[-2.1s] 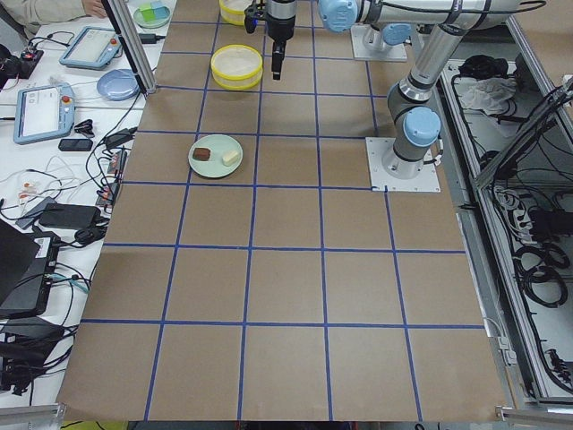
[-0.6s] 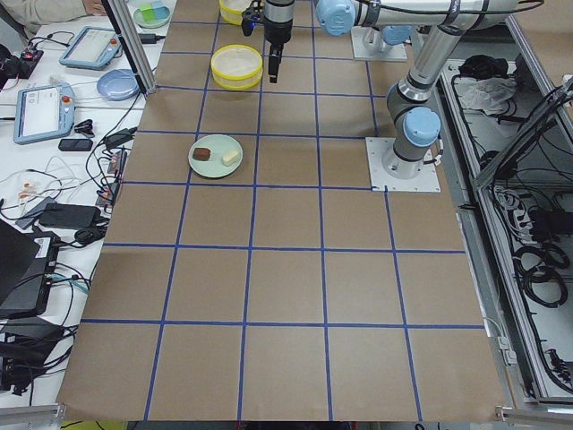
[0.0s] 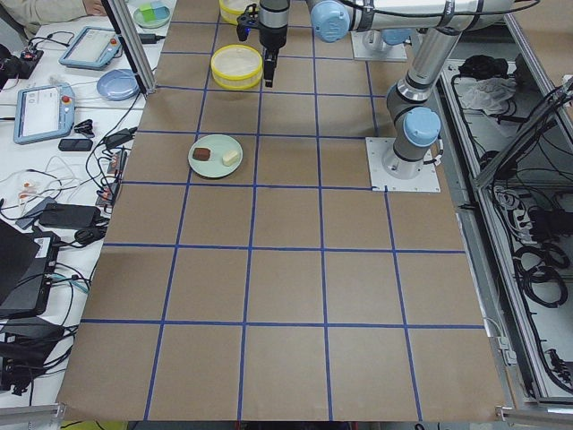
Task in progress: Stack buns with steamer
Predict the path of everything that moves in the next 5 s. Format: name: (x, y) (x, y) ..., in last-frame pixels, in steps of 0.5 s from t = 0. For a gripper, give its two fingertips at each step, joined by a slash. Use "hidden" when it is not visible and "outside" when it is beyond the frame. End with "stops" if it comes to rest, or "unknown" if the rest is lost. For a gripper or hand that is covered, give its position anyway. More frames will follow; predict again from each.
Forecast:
pale yellow bun: (230, 157) (230, 157) (230, 157) (230, 157) (227, 149) (223, 136) (218, 124) (217, 101) (219, 70) (224, 63) (230, 61)
robot's left gripper: (268, 88)/(272, 70) (238, 115)/(241, 97) (226, 139)/(225, 119) (229, 156)/(226, 138) (231, 161)/(229, 146) (233, 157)/(232, 155) (221, 135)/(221, 133) (215, 95)/(215, 93) (217, 66)/(216, 65) (231, 60)/(230, 59) (240, 64)/(234, 55)
robot's right gripper: (273, 1)/outside outside outside outside outside outside outside outside outside outside (248, 1)/outside

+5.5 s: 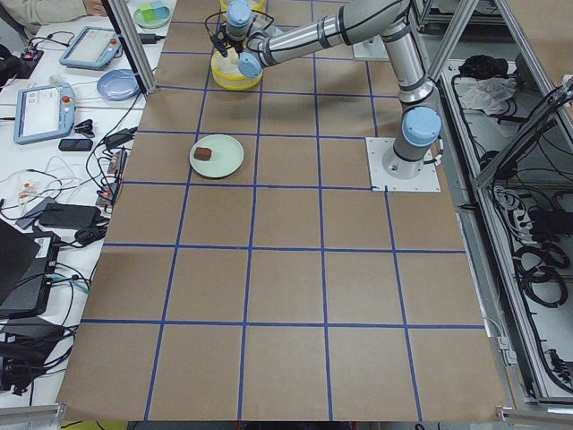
brown bun: (202, 154) (202, 154) (202, 154) (202, 154) (202, 154) (202, 154) (202, 154) (202, 151) (202, 143) (204, 130) (208, 115)
yellow steamer tier: (242, 6) (245, 3) (249, 1) (252, 0) (251, 0) (249, 0) (247, 0) (245, 3) (241, 18) (240, 35) (239, 46)
robot's left gripper: (240, 59)/(227, 41) (224, 64)/(213, 43) (222, 89)/(216, 68) (216, 123)/(217, 103) (205, 144)/(209, 125) (198, 154)/(202, 137) (201, 159)/(205, 143) (205, 158)/(207, 149) (204, 150)/(204, 147) (207, 132)/(207, 130) (212, 113)/(211, 111)
robot's right gripper: (248, 0)/outside outside outside outside outside outside outside outside (247, 1)/outside (245, 24)/(245, 23) (245, 40)/(245, 39)

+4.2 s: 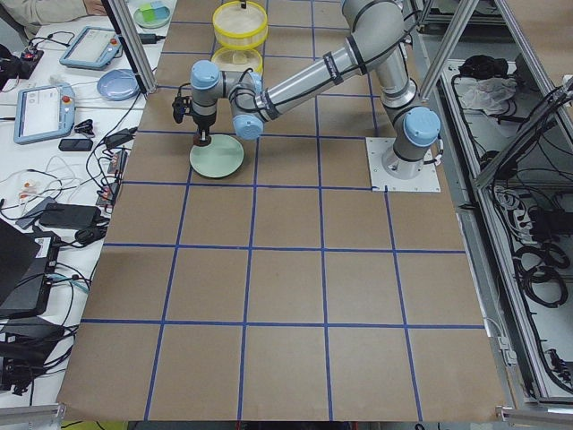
brown bun: (201, 140) (207, 121) (209, 111) (210, 103) (211, 97) (211, 97) (211, 97) (211, 96) (211, 93) (212, 76) (218, 51)
yellow steamer tier: (240, 25) (239, 43) (238, 47) (237, 50) stops
robot's left gripper: (204, 143)/(204, 140) (210, 123)/(209, 121) (213, 106)/(213, 104) (214, 101)/(213, 98) (214, 99)/(214, 97) (214, 99)/(214, 97) (214, 99)/(214, 97) (215, 98)/(214, 96) (215, 96)/(214, 94) (215, 79)/(214, 77) (218, 50)/(217, 48)
robot's right gripper: (246, 13)/(246, 12) (244, 33)/(244, 32) (245, 42)/(246, 41) (244, 41)/(244, 39) (242, 40)/(242, 39) (242, 41)/(242, 40) (243, 43)/(243, 42) (244, 43)/(244, 42) (242, 44)/(244, 37) (246, 26)/(250, 14) outside

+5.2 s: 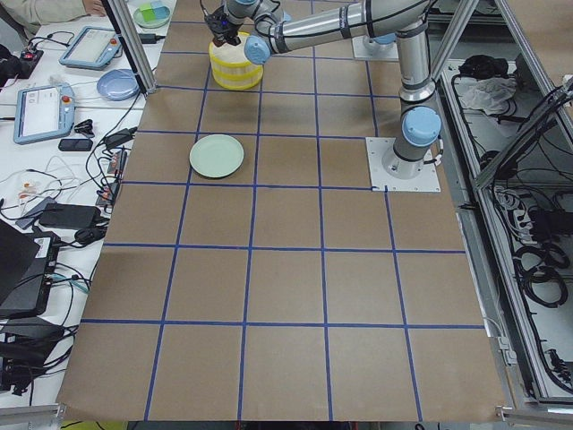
brown bun: (221, 39) (227, 42) (233, 45) stops
robot's left gripper: (223, 42)/(221, 40) (239, 38)/(237, 36) (246, 42)/(237, 29) (245, 41)/(233, 22) (234, 48)/(224, 26) (230, 67)/(225, 45) (236, 86)/(234, 65) (252, 94)/(253, 76) (261, 79)/(262, 61) (263, 75)/(266, 57) (265, 76)/(268, 58)

